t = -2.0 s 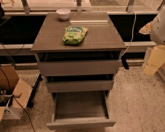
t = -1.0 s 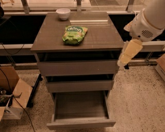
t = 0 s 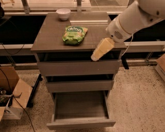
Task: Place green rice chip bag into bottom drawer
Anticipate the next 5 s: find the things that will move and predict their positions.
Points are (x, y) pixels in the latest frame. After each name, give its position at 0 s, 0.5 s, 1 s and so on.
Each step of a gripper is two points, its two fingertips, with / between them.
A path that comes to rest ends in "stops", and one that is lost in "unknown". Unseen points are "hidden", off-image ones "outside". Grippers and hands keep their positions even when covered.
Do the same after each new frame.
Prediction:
green rice chip bag: (75, 35) (75, 35) (75, 35) (75, 35) (75, 35) (74, 35) (74, 34) (73, 34) (74, 34) (77, 40) (81, 48)
robot gripper with tan fingers: (93, 59)/(106, 30) (84, 51)/(98, 27) (79, 47)/(93, 26) (76, 45)/(90, 26) (75, 44)/(87, 27) (73, 43)/(84, 28) (71, 43)/(80, 30) (71, 40)/(75, 34) (72, 38)/(73, 35) (75, 44)/(77, 41) (78, 54)/(79, 50)

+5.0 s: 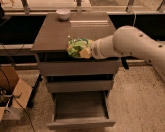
green rice chip bag: (81, 48) (82, 69) (83, 78) (84, 79) (88, 82) (95, 88) (96, 91) (95, 93) (95, 97) (98, 102) (101, 106)
robot gripper with tan fingers: (78, 54)/(79, 50) (80, 75)/(82, 71) (82, 82)/(83, 79) (82, 83)/(84, 79) (87, 84)/(89, 81) (95, 89)/(95, 87) (96, 92)/(97, 90) (95, 94)/(96, 91) (95, 97)/(96, 95) (98, 103)/(99, 102) (100, 106)/(101, 106)

